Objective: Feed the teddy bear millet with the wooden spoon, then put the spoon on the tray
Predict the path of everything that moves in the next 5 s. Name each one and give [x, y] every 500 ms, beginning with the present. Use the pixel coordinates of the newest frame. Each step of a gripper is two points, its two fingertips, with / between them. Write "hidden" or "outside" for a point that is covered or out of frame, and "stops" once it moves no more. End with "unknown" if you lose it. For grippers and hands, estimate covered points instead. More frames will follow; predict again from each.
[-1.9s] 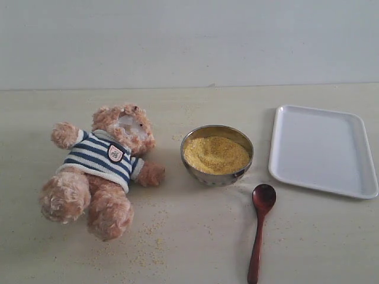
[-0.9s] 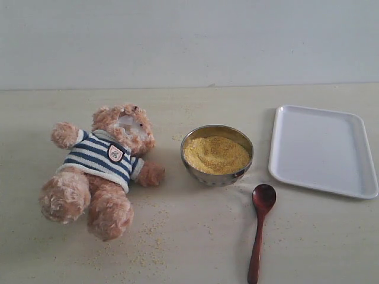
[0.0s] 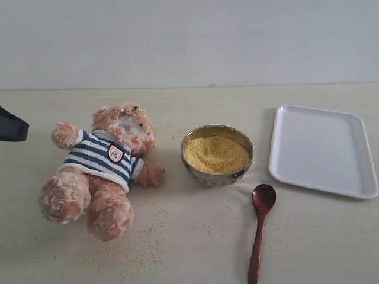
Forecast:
teddy bear in striped shirt: [102, 169] [102, 169] [102, 169] [102, 169] [82, 149] [59, 156] [55, 198] [57, 204] stops
robot's left gripper: [29, 127]/[62, 124] [61, 137]/[89, 130] [72, 149]/[103, 143] [100, 158]/[127, 153] [118, 162]/[140, 158] [69, 149]/[74, 143] [72, 202]/[78, 197] stops

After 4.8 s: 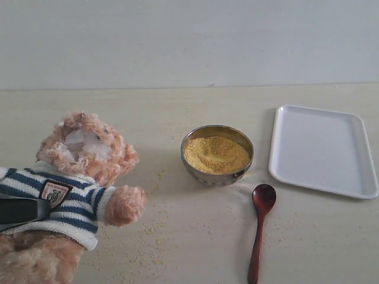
dark red wooden spoon: [260, 228] [260, 228] [260, 228] [260, 228] [260, 228] [260, 228] [260, 228] hidden [278, 202] [269, 155] hidden
robot's right gripper: outside outside [338, 234]/[363, 226] [263, 244]/[292, 240] [257, 243]/[285, 241] [246, 244]/[284, 244] [244, 244]/[279, 245] [241, 258]/[273, 259] [277, 240]/[290, 239] [307, 199]/[318, 189] [289, 166]/[294, 153]

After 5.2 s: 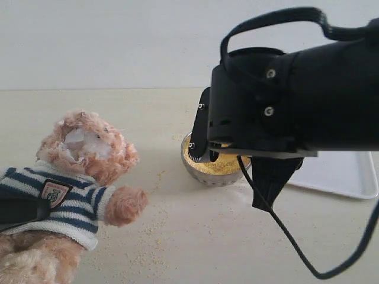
dark red wooden spoon: hidden hidden hidden hidden hidden [232, 153] [231, 158] [228, 162] [229, 156] [220, 154] [193, 155]
robot's right gripper: [286, 156]/[289, 144] [290, 138]/[290, 126] [274, 144]/[273, 133] [268, 162]/[267, 150] [252, 166]/[255, 156] [249, 165]/[255, 156] [249, 178]/[258, 171] [237, 183]/[246, 177] [242, 175]/[251, 170] [246, 162]/[255, 157] [224, 180]/[232, 170]

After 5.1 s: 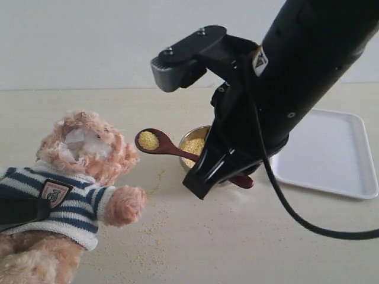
dark red wooden spoon: [187, 156] [133, 150] [127, 146] [123, 143] hidden hidden hidden hidden [220, 144] [257, 152] [264, 132]
robot's right gripper: [212, 181]/[221, 171] [164, 171]/[174, 158] [158, 167]/[165, 154] [151, 159]/[154, 145] [159, 144]/[158, 129] [155, 142]/[153, 126] [146, 141]/[144, 126] [162, 142]/[165, 125] [249, 177]/[259, 168] [265, 182]/[275, 175] [289, 143]/[294, 131]

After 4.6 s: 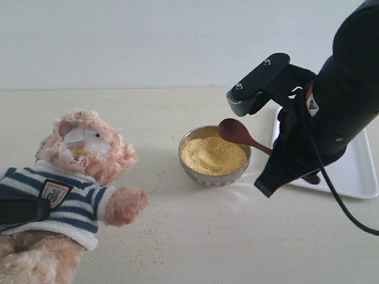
dark red wooden spoon: [264, 149] [264, 128] hidden hidden hidden hidden hidden [239, 150] [229, 153] [221, 151] [229, 152]
robot's right gripper: [282, 174]/[291, 165] [285, 141]/[288, 129] [278, 143]/[277, 131] [272, 140]/[270, 129] [268, 150]/[265, 140] [253, 161]/[253, 150] [251, 174]/[255, 164] [249, 172]/[256, 163] [245, 173]/[254, 166] [233, 168]/[242, 163] [240, 171]/[250, 167]

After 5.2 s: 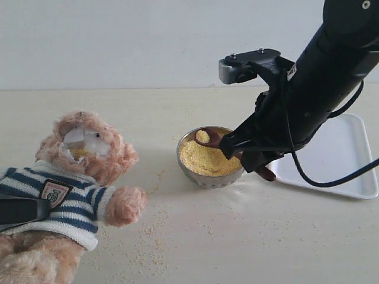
dark red wooden spoon: [231, 152] [221, 152] [180, 152] [140, 151] [114, 147] [126, 139] hidden hidden hidden [181, 101] [246, 105]
robot's right gripper: [241, 170]/[251, 166] [245, 170]/[255, 166] [227, 173]/[237, 166] [172, 172]/[182, 160] [141, 172]/[150, 159] [148, 163]/[152, 149] [140, 153]/[138, 138] [128, 155]/[127, 139] [156, 150]/[156, 134] [214, 123]/[222, 109] [270, 131]/[276, 120]

